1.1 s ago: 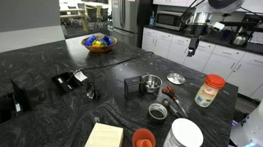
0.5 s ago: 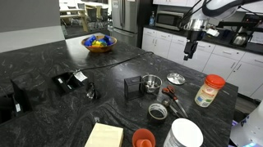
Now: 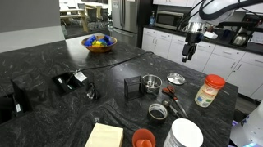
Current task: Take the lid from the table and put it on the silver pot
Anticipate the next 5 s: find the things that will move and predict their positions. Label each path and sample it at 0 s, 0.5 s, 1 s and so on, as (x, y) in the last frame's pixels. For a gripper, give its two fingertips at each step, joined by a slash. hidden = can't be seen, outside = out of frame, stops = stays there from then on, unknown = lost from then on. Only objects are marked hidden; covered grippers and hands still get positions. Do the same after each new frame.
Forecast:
black robot gripper: (184, 62)/(189, 60) (180, 66)/(187, 64) (174, 72)/(182, 69) (174, 75)/(183, 73) (174, 79)/(184, 76) (174, 79)/(183, 76) (175, 78)/(182, 76) (175, 77)/(180, 76) (176, 76)/(180, 75) (177, 74)/(179, 74) (175, 73)/(176, 73)

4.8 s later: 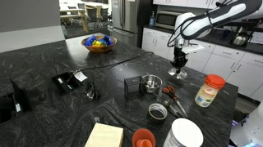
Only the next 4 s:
silver pot lid: (178, 73) (171, 74) (165, 74) (161, 75) (157, 77) (154, 78) (151, 80) stops
black robot gripper: (177, 73)/(179, 73) (171, 73)/(173, 73) (165, 74)/(166, 73) (161, 75)/(162, 73) (157, 76)/(159, 75) (154, 78)/(155, 77) (150, 80)/(151, 78) (150, 81)/(151, 78) (150, 77)/(152, 72)

